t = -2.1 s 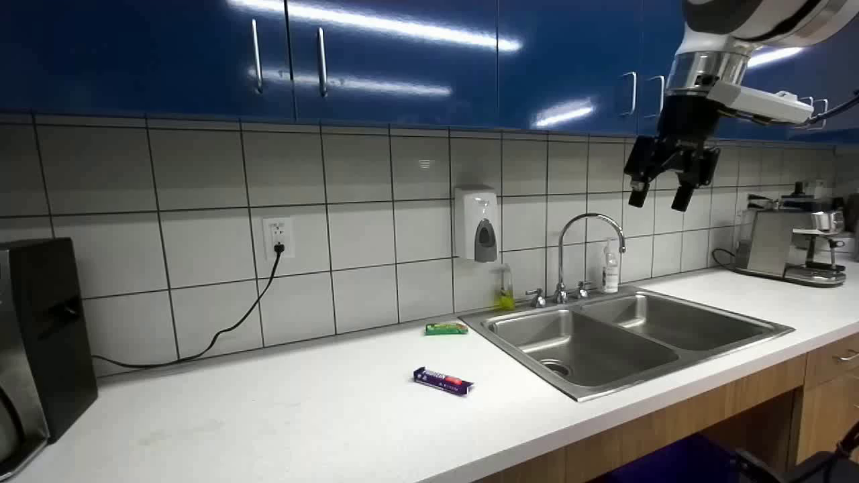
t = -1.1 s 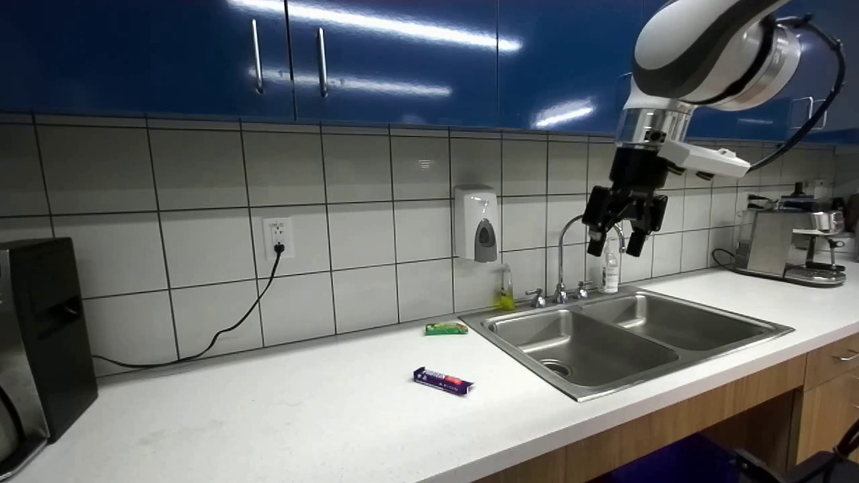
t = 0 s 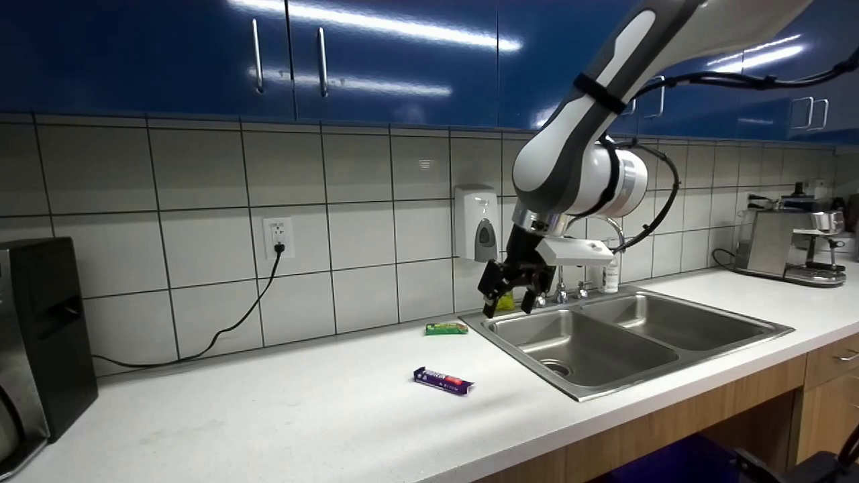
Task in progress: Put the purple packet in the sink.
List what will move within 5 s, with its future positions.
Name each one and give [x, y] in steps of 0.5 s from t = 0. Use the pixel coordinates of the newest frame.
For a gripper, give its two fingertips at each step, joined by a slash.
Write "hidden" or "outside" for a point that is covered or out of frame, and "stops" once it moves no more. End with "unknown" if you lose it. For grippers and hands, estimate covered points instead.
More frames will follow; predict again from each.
gripper: [523, 310]/[490, 316] [490, 320]/[457, 328] [474, 327]/[444, 338] [466, 337]/[441, 353] [457, 352]/[433, 370] [456, 356]/[432, 375] [460, 357]/[437, 377] [465, 359]/[443, 380] [466, 363]/[444, 385] [461, 366]/[439, 388] [459, 369]/[440, 388]

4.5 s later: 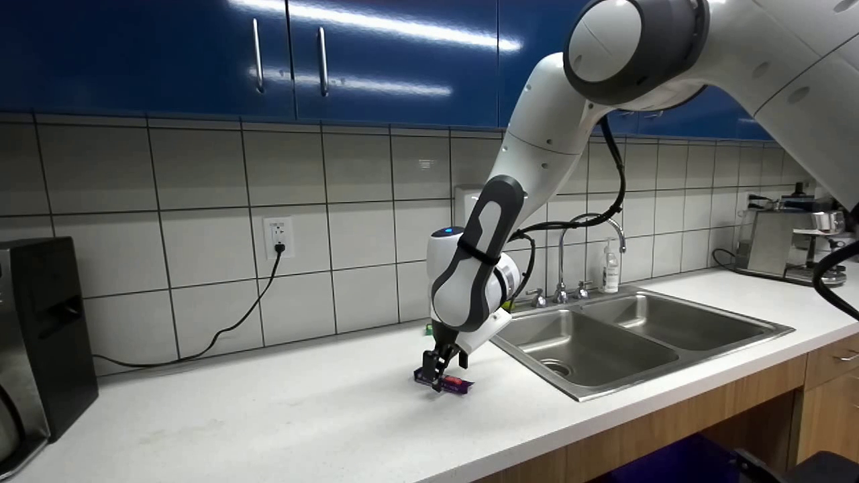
purple snack packet: [443, 381] [444, 380] [444, 380] [446, 378] [454, 356] [480, 327] [522, 308] [548, 309] [564, 323] [580, 337] [585, 352]
gripper: [461, 366]/[439, 388] [460, 369]/[440, 388] [455, 377]/[446, 386] [456, 377]/[447, 385] [461, 359]/[451, 366] [490, 321]/[479, 326] [533, 304]/[521, 308] [568, 301]/[555, 303] [581, 315]/[568, 317] [592, 338]/[578, 339] [591, 352]/[578, 353]

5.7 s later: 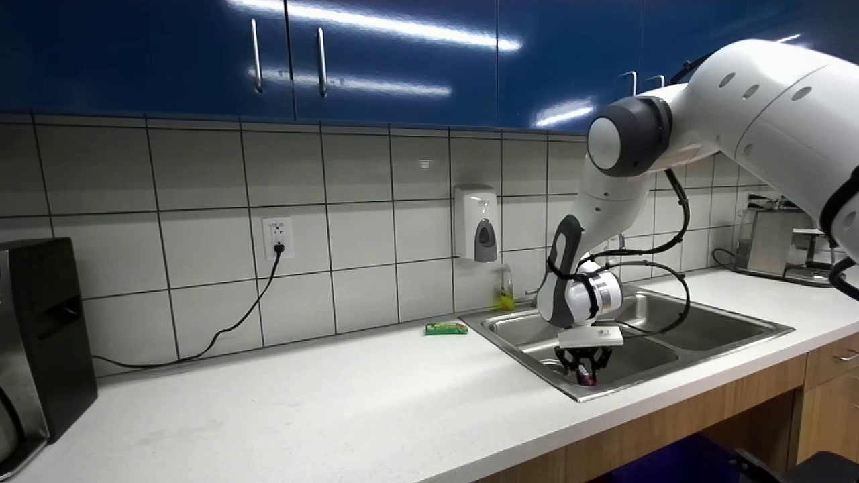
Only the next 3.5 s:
gripper: [594, 380]/[580, 381] [594, 384]/[581, 386] [596, 387]/[582, 388] [605, 376]/[575, 379] [600, 352]/[566, 355] [599, 331]/[564, 335] [614, 321]/[578, 327] [647, 311]/[607, 317]

